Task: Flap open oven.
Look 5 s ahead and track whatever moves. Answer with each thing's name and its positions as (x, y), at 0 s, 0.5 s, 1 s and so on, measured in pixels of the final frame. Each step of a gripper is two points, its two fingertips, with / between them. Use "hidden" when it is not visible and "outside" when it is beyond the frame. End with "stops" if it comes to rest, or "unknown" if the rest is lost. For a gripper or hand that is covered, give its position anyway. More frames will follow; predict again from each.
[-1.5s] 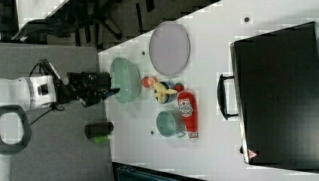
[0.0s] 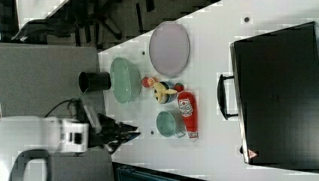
black robot gripper: (140, 134)/(138, 128) (172, 119)/(169, 114) (202, 107)/(201, 104) (221, 102)/(221, 99) (233, 101)/(232, 98) (231, 100)/(231, 97) (224, 100)/(223, 97) (216, 100)/(216, 97) (215, 100)/(214, 97) (209, 99)/(209, 97) (193, 94)/(192, 91)

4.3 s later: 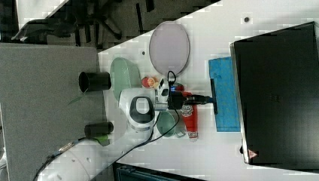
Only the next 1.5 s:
black robot gripper: (215, 101)/(215, 99) (199, 96)/(198, 93) (182, 91)/(181, 87) (168, 86)/(166, 82)

